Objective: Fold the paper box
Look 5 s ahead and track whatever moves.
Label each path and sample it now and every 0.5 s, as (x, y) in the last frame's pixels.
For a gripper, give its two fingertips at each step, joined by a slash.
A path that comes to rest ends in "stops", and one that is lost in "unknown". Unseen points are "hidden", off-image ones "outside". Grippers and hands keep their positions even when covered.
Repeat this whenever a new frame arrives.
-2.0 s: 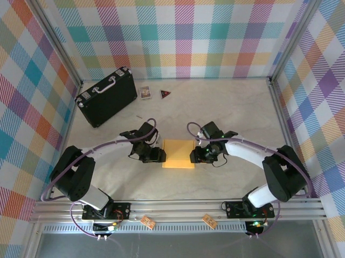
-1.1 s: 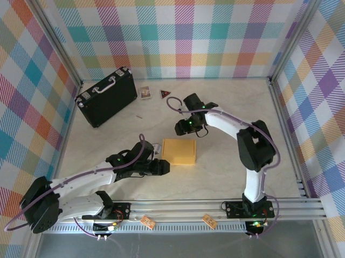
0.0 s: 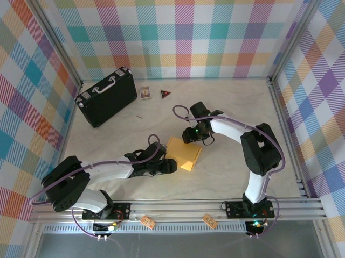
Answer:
robot's left gripper: (165, 168)/(175, 167) (159, 166)/(168, 164) (159, 166)/(168, 164) (156, 162)/(165, 160) (161, 155)/(167, 153) (159, 144)/(166, 143) (163, 144)/(168, 144) (167, 143)/(169, 143) stops
robot's right gripper: (185, 141)/(193, 139) (188, 143)/(196, 141) (183, 144)/(195, 142) stops

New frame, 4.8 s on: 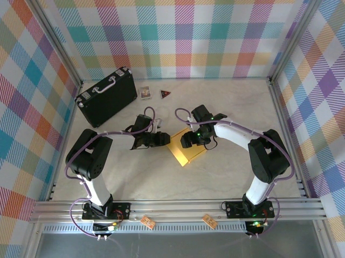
robot's left gripper: (166, 141)/(171, 141) (163, 143)/(168, 142) (161, 142)/(163, 141) (170, 154)/(170, 154) (173, 154)/(173, 154) (173, 154)/(173, 154) (176, 151)/(176, 151) (176, 151)/(176, 151) (177, 151)/(177, 151) (177, 152)/(177, 152) (167, 155)/(167, 155)
robot's right gripper: (184, 146)/(195, 144) (184, 146)/(195, 144) (184, 146)/(195, 144) (184, 146)/(195, 144) (184, 146)/(195, 144) (184, 146)/(195, 144) (192, 140)/(205, 138) (194, 147)/(203, 146) (192, 152)/(199, 152) (191, 154)/(199, 155) (191, 147)/(203, 146)

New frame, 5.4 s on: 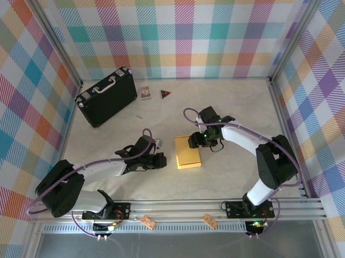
robot's left gripper: (166, 163)/(166, 163) (175, 168)/(175, 168) (175, 169)/(175, 169) (177, 169)/(177, 169) (177, 170)/(177, 170) (174, 164)/(175, 164) (176, 166)/(176, 166) (179, 166)/(179, 166) (180, 165)/(180, 165) (172, 168)/(173, 168) (168, 148)/(168, 148)
robot's right gripper: (191, 146)/(201, 145) (192, 155)/(202, 154) (192, 159)/(201, 159) (191, 158)/(200, 158) (191, 158)/(200, 159) (192, 158)/(201, 158) (192, 158)/(201, 158) (191, 158)/(200, 158) (191, 156)/(200, 157) (193, 157)/(202, 157) (189, 140)/(200, 140)

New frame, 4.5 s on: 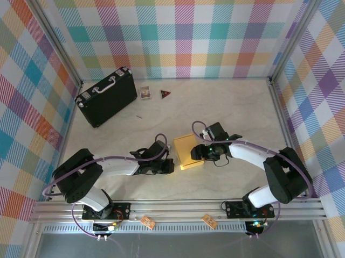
yellow paper box: (188, 152) (188, 152) (188, 152) (188, 152) (187, 151) (187, 152) (187, 152) (187, 152) (181, 150) (178, 150) (178, 150)
robot's left gripper: (173, 168)/(173, 168) (168, 149)/(168, 149) (170, 147)/(170, 147) (173, 145)/(173, 145) (173, 145)/(173, 145) (167, 149)/(167, 149) (167, 128)/(169, 128) (175, 132)/(175, 132) (167, 142)/(168, 142) (159, 149)/(161, 148) (159, 151)/(162, 151)
robot's right gripper: (193, 157)/(202, 157) (189, 141)/(200, 140) (187, 138)/(197, 138) (185, 140)/(194, 140) (184, 139)/(193, 140) (186, 137)/(196, 137) (198, 148)/(208, 147) (193, 163)/(202, 164) (189, 154)/(198, 155) (185, 143)/(194, 143) (190, 146)/(196, 146)

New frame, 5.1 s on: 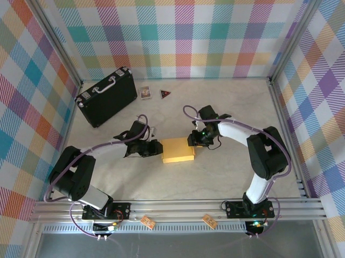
robot's left gripper: (161, 151)/(163, 151) (162, 151)/(164, 150) (162, 151)/(164, 150) (162, 151)/(163, 150) (163, 150)/(164, 150) (164, 149)/(164, 149) (165, 148)/(165, 148) (163, 151)/(166, 150) (152, 146)/(160, 145) (133, 141)/(144, 140) (125, 145)/(137, 144)
robot's right gripper: (189, 145)/(194, 146) (189, 146)/(197, 146) (196, 149)/(200, 149) (195, 149)/(197, 150) (194, 150)/(196, 151) (194, 150)/(196, 150) (194, 150)/(196, 150) (195, 146)/(202, 146) (192, 144)/(200, 143) (175, 164)/(181, 153) (176, 157)/(181, 145)

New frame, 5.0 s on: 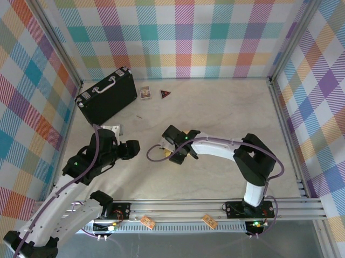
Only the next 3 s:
yellow paper box: (179, 146) (203, 114) (216, 107) (221, 105) (226, 103) stops
robot's left gripper: (125, 145)/(137, 144) (125, 146)/(137, 145) (125, 147)/(137, 146) (117, 139)/(136, 137) (111, 136)/(131, 137) (111, 134)/(130, 134) (110, 126)/(128, 125)
robot's right gripper: (176, 157)/(180, 146) (196, 121)/(203, 116) (216, 106)/(224, 103) (215, 106)/(228, 104) (224, 132)/(243, 131) (232, 129)/(251, 131) (229, 123)/(247, 124)

